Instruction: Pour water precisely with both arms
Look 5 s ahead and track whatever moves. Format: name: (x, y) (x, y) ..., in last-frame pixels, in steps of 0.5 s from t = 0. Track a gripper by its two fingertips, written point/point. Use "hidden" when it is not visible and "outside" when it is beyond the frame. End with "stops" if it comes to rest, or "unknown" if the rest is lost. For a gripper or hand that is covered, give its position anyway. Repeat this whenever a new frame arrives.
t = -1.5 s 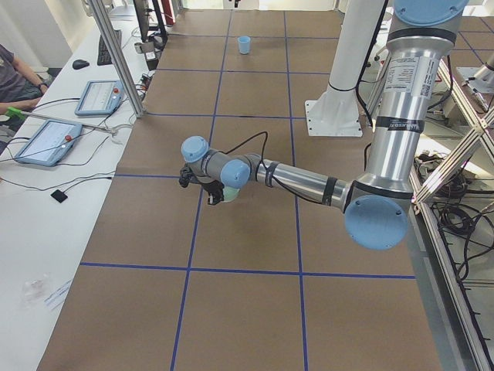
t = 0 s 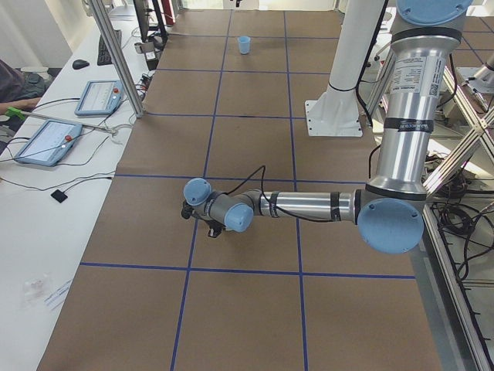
robot's left gripper: (224, 228)/(224, 228) (219, 229)/(225, 213) (207, 221)/(214, 199) (189, 262)/(199, 237) (193, 280)/(203, 252) (198, 275)/(205, 247) (203, 270)/(208, 242) (204, 265)/(210, 237) stops

